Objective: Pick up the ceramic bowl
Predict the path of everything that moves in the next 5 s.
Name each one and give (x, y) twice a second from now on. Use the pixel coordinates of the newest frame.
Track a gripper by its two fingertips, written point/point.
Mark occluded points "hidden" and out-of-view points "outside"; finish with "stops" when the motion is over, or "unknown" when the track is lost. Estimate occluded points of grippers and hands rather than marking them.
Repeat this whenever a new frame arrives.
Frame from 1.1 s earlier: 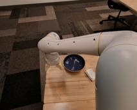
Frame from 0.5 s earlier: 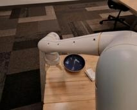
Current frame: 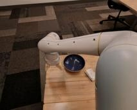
robot's right gripper: (48, 72)/(61, 70) (48, 72)/(61, 70) (48, 72)/(61, 70) (48, 72)/(61, 70) (48, 72)/(61, 70) (48, 72)/(61, 70) (48, 72)/(61, 70) (49, 71)/(62, 70) (51, 71)/(64, 68) (55, 70)/(67, 66) (62, 70)/(73, 65)

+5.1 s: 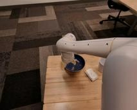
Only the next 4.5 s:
dark blue ceramic bowl: (74, 63) (74, 63) (74, 63) (74, 63) (74, 63) (74, 63) (76, 62) (78, 62) (79, 59) (80, 58)
robot's right gripper: (62, 70)/(72, 65) (62, 70)/(73, 65) (61, 70)/(71, 64) (60, 71)/(70, 65) (61, 72)/(70, 67) (64, 70)/(67, 68) (66, 68)/(67, 67) (68, 64)/(69, 64) (70, 61)/(71, 60) (70, 58)/(71, 58)

